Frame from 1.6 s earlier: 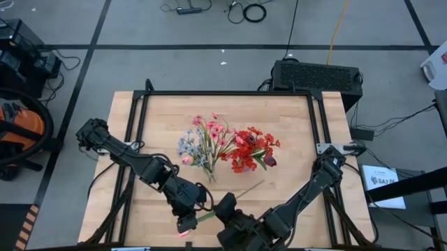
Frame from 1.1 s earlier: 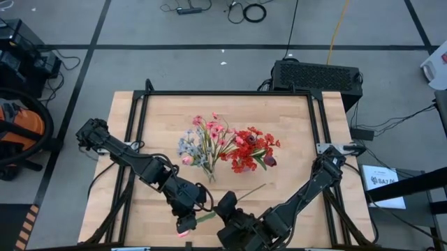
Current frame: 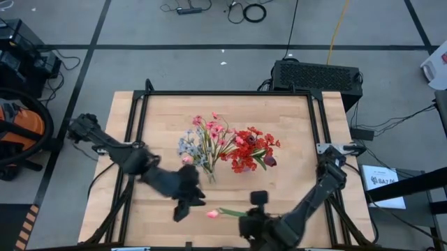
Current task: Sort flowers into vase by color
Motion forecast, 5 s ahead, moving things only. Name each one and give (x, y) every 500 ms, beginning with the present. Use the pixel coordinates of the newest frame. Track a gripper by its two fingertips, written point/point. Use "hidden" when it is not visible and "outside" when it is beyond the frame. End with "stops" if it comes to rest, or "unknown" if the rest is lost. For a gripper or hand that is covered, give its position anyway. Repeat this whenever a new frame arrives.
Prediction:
pink tulip with green stem: (244, 215) (236, 226) (225, 233) (211, 221) (211, 206) (213, 199) (212, 202) (217, 199) (223, 196) (228, 193) (219, 181)
robot's left gripper: (205, 198)/(205, 204) (194, 209)/(193, 217) (181, 224)/(181, 233) (173, 224)/(173, 233) (189, 206)/(190, 213) (202, 195)/(204, 203) (220, 197)/(221, 204) (226, 204)/(226, 204) (228, 194)/(228, 194) (237, 189)/(237, 189) (226, 179)/(227, 180)
robot's right gripper: (247, 211)/(247, 211) (252, 228)/(252, 228) (232, 242)/(232, 242) (216, 228)/(216, 228) (210, 205)/(210, 205) (212, 198)/(212, 198) (213, 202)/(213, 202) (219, 203)/(219, 203) (240, 206)/(244, 196) (290, 186)/(291, 181) (283, 207)/(283, 207)

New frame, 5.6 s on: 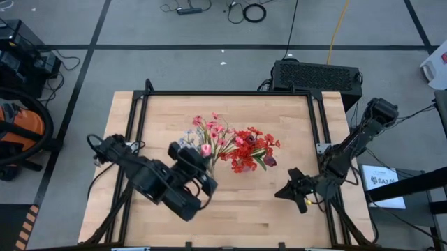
pink tulip with green stem: (208, 158) (212, 162) (214, 166) (215, 168) (218, 169) (221, 168) stops
robot's left gripper: (211, 154)/(211, 154) (212, 149)/(212, 150) (217, 163)/(217, 163) (216, 168)/(217, 169) (218, 167)/(223, 172) (219, 167)/(226, 175) (213, 168)/(218, 178) (202, 179)/(203, 190) (185, 164)/(188, 176) (192, 181)/(194, 193) (200, 198)/(201, 209)
robot's right gripper: (275, 196)/(275, 196) (270, 189)/(270, 189) stops

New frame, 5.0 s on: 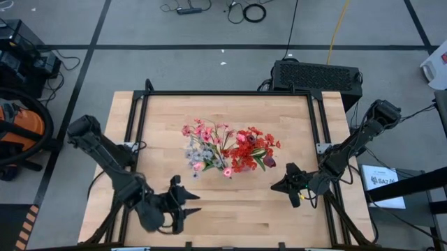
robot's left gripper: (200, 198)/(201, 209) (201, 183)/(200, 192) (193, 160)/(191, 167) (187, 152)/(185, 160) (177, 151)/(175, 158) stops
robot's right gripper: (271, 188)/(271, 188) (270, 188)/(270, 188) (270, 188)/(270, 188) (270, 186)/(270, 186) (270, 186)/(270, 186) (270, 186)/(270, 186) (267, 179)/(267, 179) (270, 162)/(270, 162) (272, 140)/(272, 140) (279, 143)/(279, 143) (279, 150)/(279, 150)

